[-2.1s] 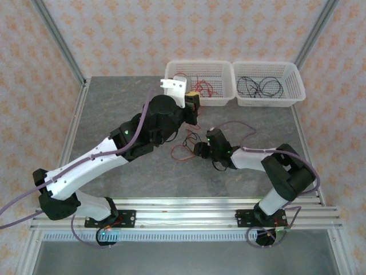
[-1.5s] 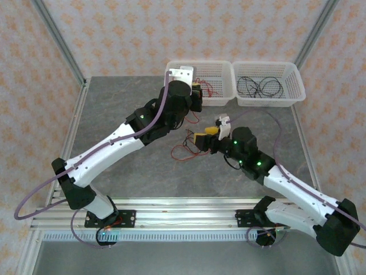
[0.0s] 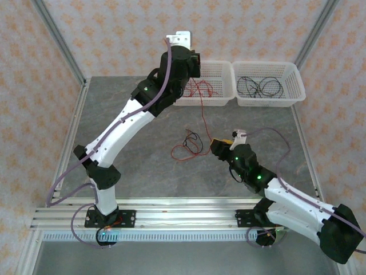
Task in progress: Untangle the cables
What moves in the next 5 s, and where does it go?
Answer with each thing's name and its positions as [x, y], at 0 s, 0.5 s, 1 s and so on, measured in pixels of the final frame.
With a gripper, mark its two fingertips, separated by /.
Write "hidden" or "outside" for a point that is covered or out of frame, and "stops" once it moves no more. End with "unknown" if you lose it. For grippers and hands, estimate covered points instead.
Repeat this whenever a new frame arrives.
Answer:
red cable: [198, 92] [198, 79] [199, 65] [200, 58] [198, 56] [199, 77] [203, 86] [204, 88] stops
robot's left gripper: [188, 51]/[188, 51] [194, 33]/[194, 33] [197, 25]/[197, 25] [201, 33]/[201, 33] [197, 30]/[197, 30] [200, 63]/[200, 63] [202, 76]/[203, 76] [190, 80]/[202, 82] [182, 67]/[196, 68] [161, 96]/[175, 96] [151, 114]/[165, 113]
robot's right gripper: [214, 139]/[223, 141] [217, 147]/[228, 150] [219, 151]/[231, 155] [222, 152]/[233, 156] [221, 154]/[233, 157] [221, 153]/[233, 157] [221, 153]/[233, 157] [221, 154]/[233, 158] [209, 152]/[221, 153] [200, 148]/[211, 148] [201, 146]/[205, 146]

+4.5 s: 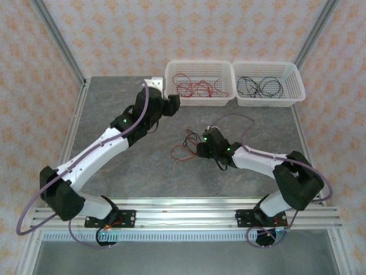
red cable: [189, 149] [190, 149] [193, 149] [194, 151] [194, 151] [194, 150] [186, 141] [177, 132] [174, 131] stops
black cable: [193, 141] [193, 140] [194, 132] [194, 131] [194, 132] [195, 132] [198, 129] [204, 125] [209, 119] [211, 116] [210, 116]
robot's left gripper: [161, 95]/[175, 95] [151, 114]/[165, 113] [151, 124]/[165, 124] [164, 131]/[176, 133] [180, 138]/[191, 144] [183, 130]/[194, 134] [168, 124]/[178, 126] [155, 126]/[165, 126] [163, 121]/[176, 124] [180, 136]/[195, 149] [188, 119]/[207, 130]
robot's right gripper: [200, 148]/[211, 148] [200, 146]/[205, 146] [205, 139]/[205, 139] [204, 133]/[204, 133] [203, 132]/[203, 132] [203, 133]/[203, 133] [205, 130]/[206, 130] [215, 122]/[215, 122] [221, 118]/[221, 118] [220, 114]/[220, 114] [218, 115]/[218, 115]

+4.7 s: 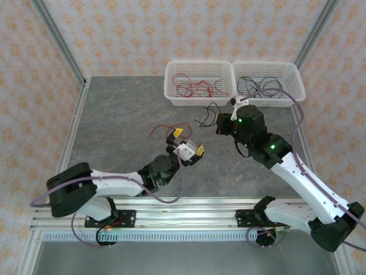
black cable: [210, 116] [209, 116] [207, 116] [210, 121] [232, 106] [248, 86] [252, 84] [253, 88] stops
robot's left gripper: [183, 130]/[200, 144] [191, 114]/[205, 122] [189, 121]/[189, 121] [170, 120]/[175, 121] [153, 117]/[166, 118] [140, 123]/[152, 123] [139, 131]/[151, 131] [137, 135]/[148, 133] [136, 138]/[148, 136] [145, 144]/[156, 142] [160, 146]/[173, 144]
robot's right gripper: [219, 115]/[219, 115] [218, 116]/[218, 116] [226, 114]/[226, 114] [224, 121]/[224, 121] [245, 104]/[245, 104] [268, 77]/[268, 77] [267, 73]/[267, 73] [267, 85]/[267, 85] [267, 83]/[279, 89] [269, 82]/[284, 90] [253, 103]/[269, 110]

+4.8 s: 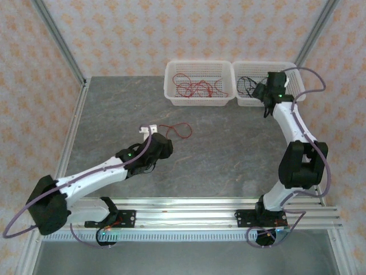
red cable: [173, 131] [173, 131] [174, 131] [177, 130] [185, 127] [192, 124] [191, 113] [201, 80] [193, 63] [192, 80] [189, 84]
robot's left gripper: [155, 145]/[168, 143] [165, 143]/[178, 142] [165, 130]/[176, 130] [167, 130]/[174, 131] [173, 131]/[173, 131] [186, 119]/[186, 119] [186, 102]/[186, 102] [191, 72]/[191, 72] [185, 53]/[185, 53] [184, 74]/[184, 74] [180, 76]/[187, 76]
robot's right gripper: [260, 91]/[275, 99] [251, 112]/[267, 120] [250, 117]/[265, 124] [249, 116]/[264, 124] [249, 117]/[264, 124] [234, 124]/[248, 130] [216, 128]/[228, 132] [219, 135]/[231, 140] [221, 141]/[233, 146] [222, 143]/[235, 148] [222, 144]/[235, 150]

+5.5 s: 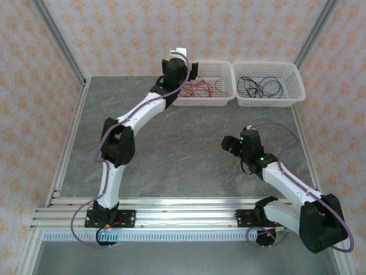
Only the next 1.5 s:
robot's left gripper: [170, 60]/[191, 62] [110, 84]/[135, 80] [90, 142]/[109, 132] [100, 129]/[120, 124]
robot's right gripper: [226, 141]/[240, 147] [243, 131]/[260, 136] [253, 132]/[270, 137] [249, 123]/[268, 127]

